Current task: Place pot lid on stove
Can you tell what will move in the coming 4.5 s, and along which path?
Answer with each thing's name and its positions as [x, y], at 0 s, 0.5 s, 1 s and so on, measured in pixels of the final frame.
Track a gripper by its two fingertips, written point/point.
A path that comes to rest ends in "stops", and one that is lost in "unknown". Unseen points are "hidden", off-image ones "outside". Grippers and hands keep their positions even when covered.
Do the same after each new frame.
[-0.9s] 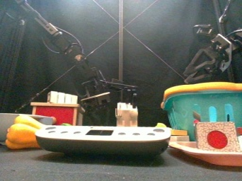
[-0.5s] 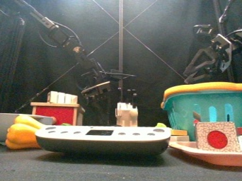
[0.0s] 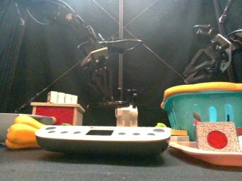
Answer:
black pot lid: [109, 104] [110, 99] [112, 107] [114, 112] [115, 116] [117, 119] [117, 121] [116, 123] stops
left gripper: [105, 103]/[112, 102] [106, 96]/[113, 95] [108, 104]/[115, 102] [110, 109]/[117, 107] [111, 112]/[118, 110] [113, 115]/[120, 113] [113, 117]/[120, 116] [112, 119]/[119, 118] stops

